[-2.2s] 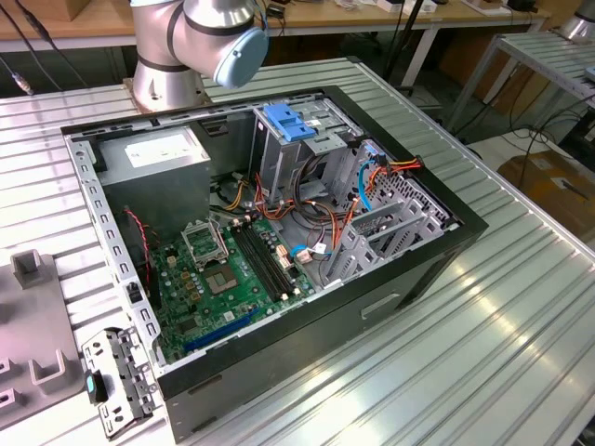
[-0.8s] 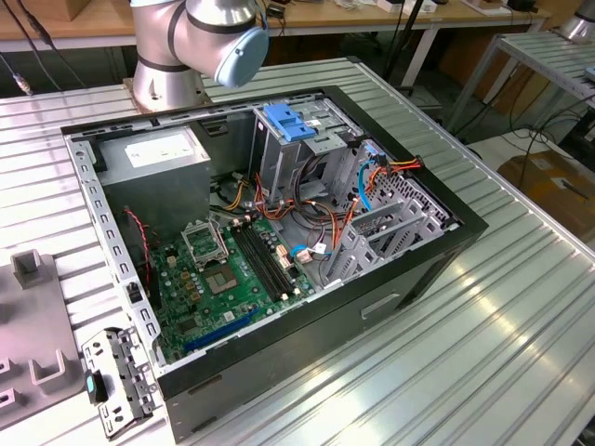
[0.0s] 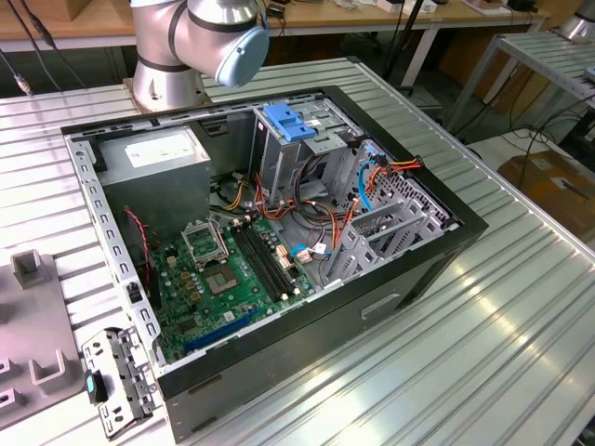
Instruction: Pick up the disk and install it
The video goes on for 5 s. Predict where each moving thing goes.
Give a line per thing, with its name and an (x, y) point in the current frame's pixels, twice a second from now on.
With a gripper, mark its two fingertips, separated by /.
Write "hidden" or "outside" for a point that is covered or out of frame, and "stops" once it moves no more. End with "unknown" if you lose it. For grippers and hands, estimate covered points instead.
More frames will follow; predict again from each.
hard disk in blue caddy: hidden hidden hidden hidden hidden (2, 139) (6, 116) (10, 99) (14, 87) (19, 83) (26, 81)

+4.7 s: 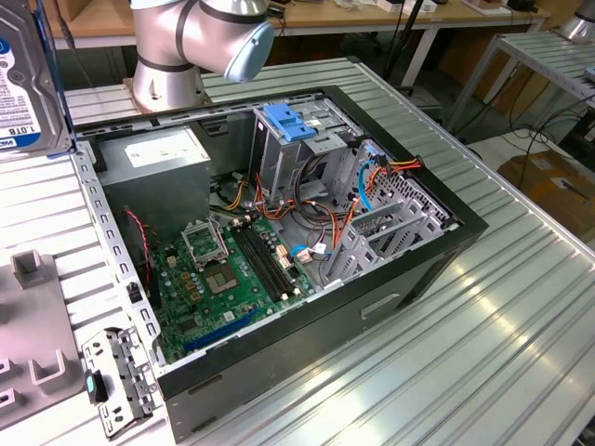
hard disk in blue caddy: (20, 82) (29, 81) (38, 80) (46, 80) (55, 79) (68, 77) (85, 75) (101, 74) (114, 75) (129, 76) (148, 76)
gripper: outside outside outside outside outside (20, 44)/(26, 62) (38, 43)/(45, 60) (61, 42)/(69, 59) (74, 45)/(83, 62) (90, 46)/(99, 63) (111, 46)/(121, 63)

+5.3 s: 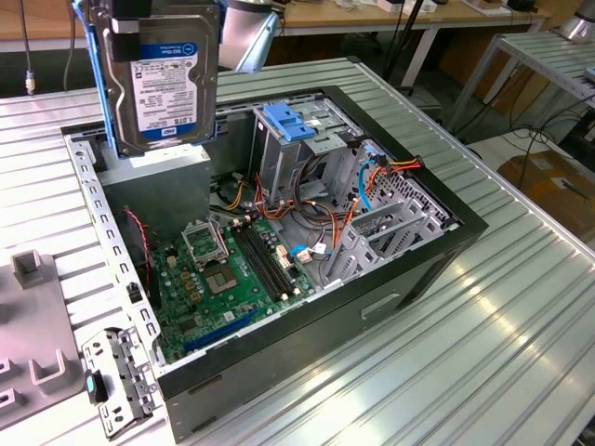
hard disk in blue caddy: (159, 75) (183, 74) (204, 73) (218, 72) (218, 72) (218, 73) (219, 74) (221, 77) (223, 78) stops
gripper: (125, 46)/(135, 62) (154, 44)/(165, 60) (178, 43)/(189, 59) (185, 43)/(197, 58) (186, 43)/(198, 58) (186, 43)/(198, 58) (188, 45)/(199, 60) (189, 47)/(201, 62) (190, 48)/(202, 64) stops

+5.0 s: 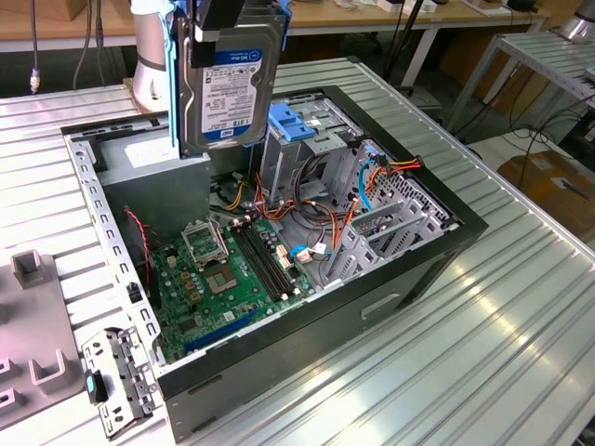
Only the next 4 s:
hard disk in blue caddy: (226, 82) (227, 84) (229, 86) (230, 88) (232, 90) (234, 92) (236, 94) (238, 96) (239, 98)
gripper: (193, 52)/(205, 67) (195, 53)/(207, 69) (196, 55)/(208, 71) (198, 57)/(210, 73) (199, 59)/(212, 76) (201, 61)/(213, 77) (202, 63)/(215, 79) (204, 65)/(217, 82) (207, 68)/(220, 85)

